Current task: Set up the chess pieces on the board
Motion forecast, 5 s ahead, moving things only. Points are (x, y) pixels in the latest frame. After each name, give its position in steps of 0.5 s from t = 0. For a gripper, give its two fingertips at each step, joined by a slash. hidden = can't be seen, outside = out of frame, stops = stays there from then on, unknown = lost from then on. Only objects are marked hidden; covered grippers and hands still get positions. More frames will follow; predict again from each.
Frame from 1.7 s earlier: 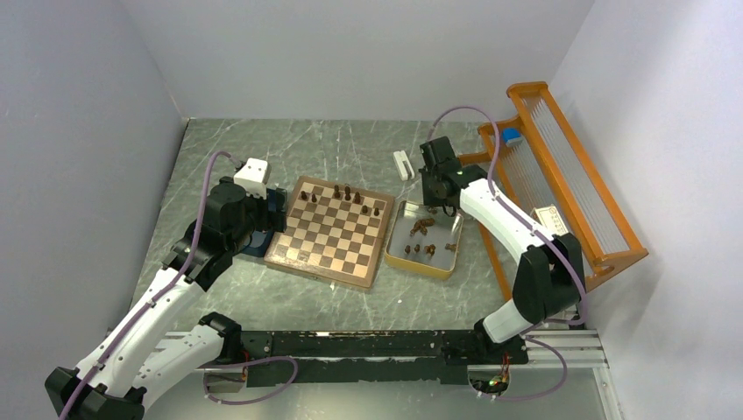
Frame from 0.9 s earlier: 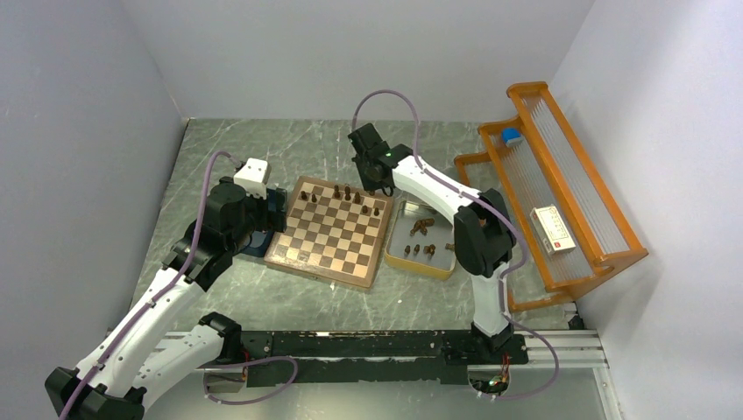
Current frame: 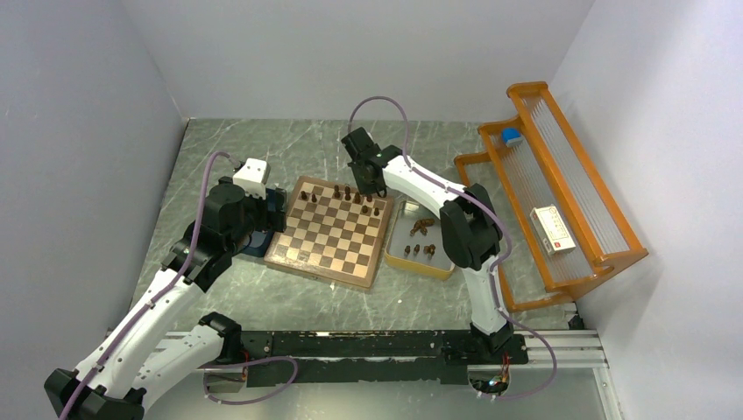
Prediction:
robot's right gripper: (368, 192)/(370, 192) (367, 194)/(369, 194) (366, 195)/(370, 194) (366, 195)/(371, 193) (364, 191)/(372, 189) (392, 198)/(399, 197) (430, 233)/(438, 232) (431, 242)/(442, 242) (430, 244)/(438, 243) (432, 247)/(437, 247) (432, 238)/(436, 238)

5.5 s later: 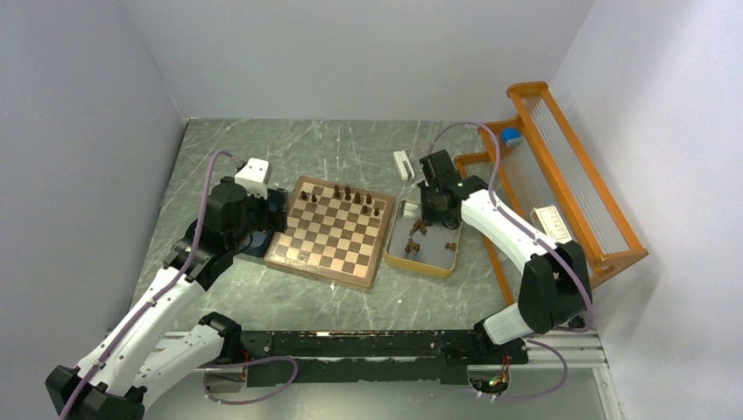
dark chess piece: (425, 223) hidden (382, 201) stops
robot's right gripper: (425, 219)/(430, 219) (392, 198)/(396, 197) (381, 199)/(385, 198) (378, 199)/(382, 198) (378, 200)/(382, 199) (376, 202)/(382, 200) (375, 195)/(382, 193) (395, 195)/(404, 193) (420, 233)/(429, 232) (416, 239)/(424, 237) (416, 242)/(421, 242)

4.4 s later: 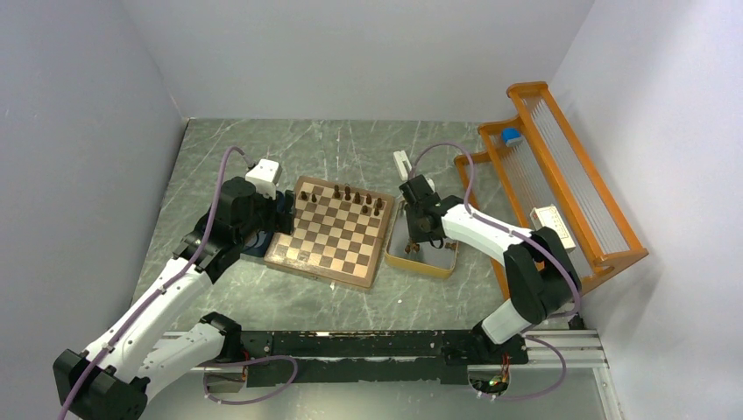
dark chess pawn: (416, 248) (416, 248) (417, 248) (418, 246) (416, 235) hidden hidden (354, 209) stops
robot's right gripper: (416, 238)/(425, 237) (416, 242)/(422, 242) (416, 244)/(424, 243) (419, 245)/(422, 244) (419, 235)/(422, 235) (397, 211)/(400, 211) (361, 205)/(364, 204) (353, 206)/(356, 205) stops

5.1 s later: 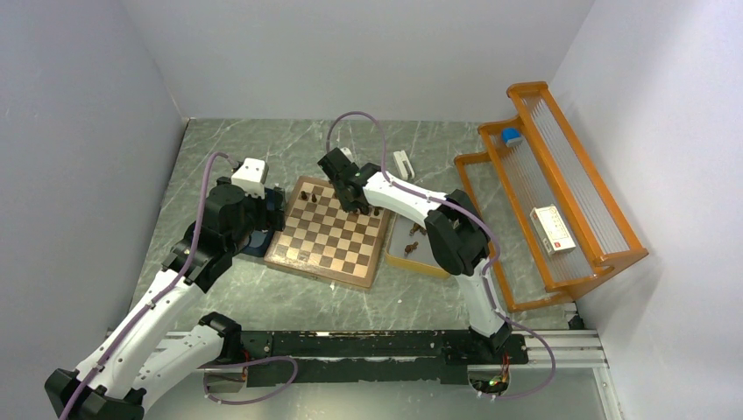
tall dark chess piece: (417, 227) (417, 227) (417, 227) (417, 227) (417, 227) (417, 227) (417, 227) (417, 227) (415, 225) (414, 215) (412, 209)
robot's left gripper: (249, 196)/(284, 203) (249, 196)/(284, 203) (249, 196)/(284, 203) (250, 196)/(284, 203) (250, 196)/(284, 203) (250, 196)/(285, 204) (250, 196)/(285, 204) (250, 196)/(285, 204) (250, 196)/(285, 204) (262, 199)/(293, 207) (292, 200)/(316, 210)
robot's right gripper: (353, 206)/(356, 204) (353, 204)/(357, 203) (352, 204)/(357, 202) (352, 201)/(358, 199) (379, 197)/(384, 196) (419, 225)/(425, 224) (422, 226)/(430, 224) (421, 228)/(427, 227) (424, 228)/(428, 227) (425, 221)/(429, 221) (415, 209)/(419, 209)

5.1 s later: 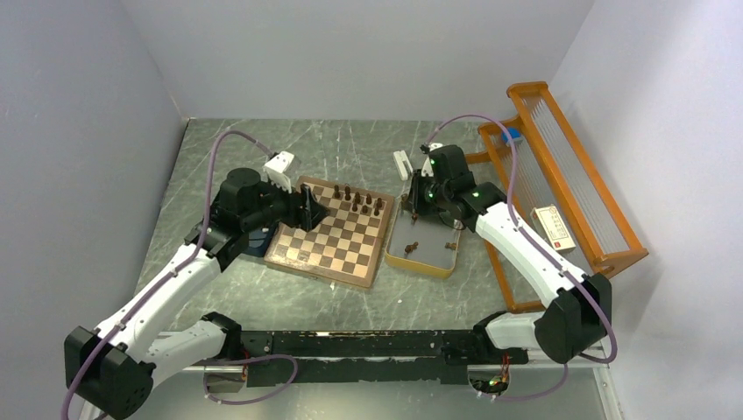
tall dark chess piece: (405, 203) (381, 192) (372, 188) (370, 188) (369, 189) (368, 189) hidden hidden (306, 247) (306, 250) (306, 254)
dark chess piece: (414, 218) (414, 218) (414, 218) (414, 218) (414, 218) (414, 218) hidden hidden (403, 207) stops
robot's left gripper: (309, 199)/(329, 210) (338, 196)/(352, 217) (357, 183)/(375, 215) (364, 175)/(380, 204) (367, 182)/(375, 196) (364, 192)/(367, 198) (350, 202)/(353, 206) (321, 228)/(325, 230) (310, 245)/(313, 249) (310, 248)/(313, 254) (315, 239)/(322, 250)
robot's right gripper: (406, 206)/(409, 206) (382, 195)/(385, 196) (374, 191)/(376, 192) (372, 191)/(374, 192) (372, 193)/(374, 194) (373, 201)/(375, 201) (383, 216)/(386, 216) (385, 218)/(388, 218) (401, 217)/(404, 217) (407, 213)/(411, 213) (408, 213)/(412, 213)

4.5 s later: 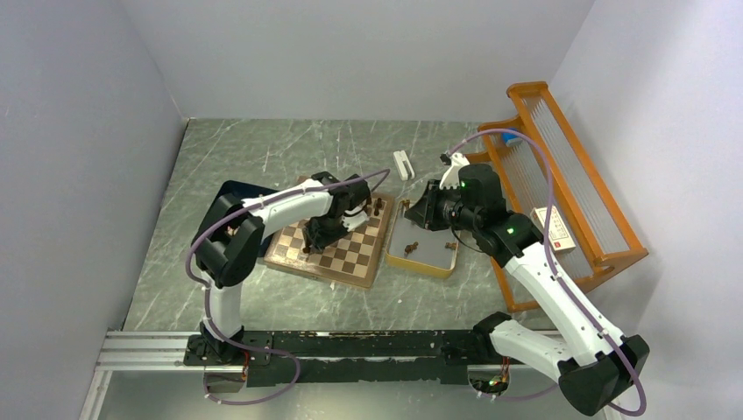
dark chess piece: (405, 205) (405, 207) (404, 208) (376, 223) (363, 226) (356, 221) (355, 221) (355, 224) stops
robot's left gripper: (310, 248)/(314, 254) (316, 238)/(323, 250) (315, 214)/(327, 221) (342, 186)/(353, 196) (352, 208)/(362, 216) (331, 202)/(344, 217) (339, 210)/(353, 214) (343, 221)/(355, 223) (347, 226)/(357, 223) (348, 224)/(358, 218) (350, 225)/(353, 222)
robot's right gripper: (407, 213)/(411, 213) (409, 213)/(412, 213) (406, 217)/(409, 217) (373, 232)/(376, 232) (369, 235)/(371, 235) (354, 222)/(356, 223) (359, 231)/(362, 231) (358, 227)/(361, 226) stops

